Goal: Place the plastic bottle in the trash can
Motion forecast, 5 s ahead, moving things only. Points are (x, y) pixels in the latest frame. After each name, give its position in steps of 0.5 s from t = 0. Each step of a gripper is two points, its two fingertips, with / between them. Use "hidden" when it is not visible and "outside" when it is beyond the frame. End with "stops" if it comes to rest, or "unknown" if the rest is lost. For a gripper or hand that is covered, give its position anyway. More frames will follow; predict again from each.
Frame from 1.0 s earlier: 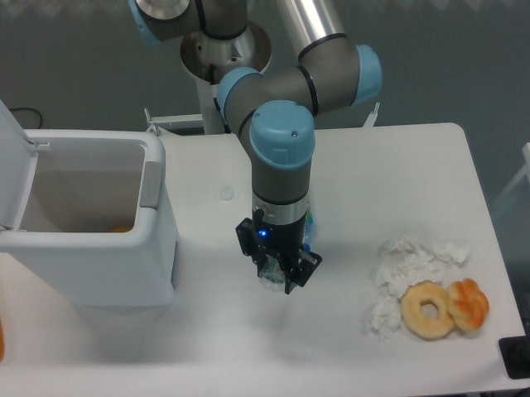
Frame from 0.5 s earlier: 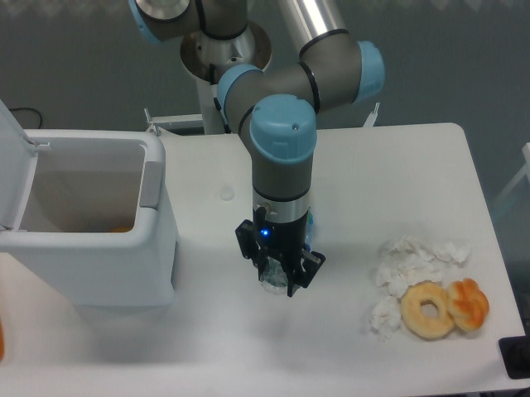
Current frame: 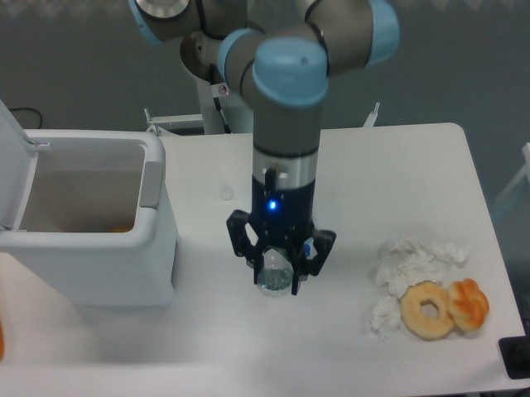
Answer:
clear plastic bottle: (279, 260) (254, 215) (193, 166) (133, 146) (97, 161) (84, 181) (82, 186) (81, 189) (69, 184) hidden hidden
gripper: (296, 293)/(262, 284) (271, 250)/(229, 242) (208, 197)/(163, 181) (134, 176)/(92, 153) (98, 197)/(59, 172) (87, 220)/(51, 195) (78, 223)/(45, 196) (81, 227)/(52, 200) (62, 221)/(35, 192) (65, 216)/(33, 182) (101, 216)/(53, 171)

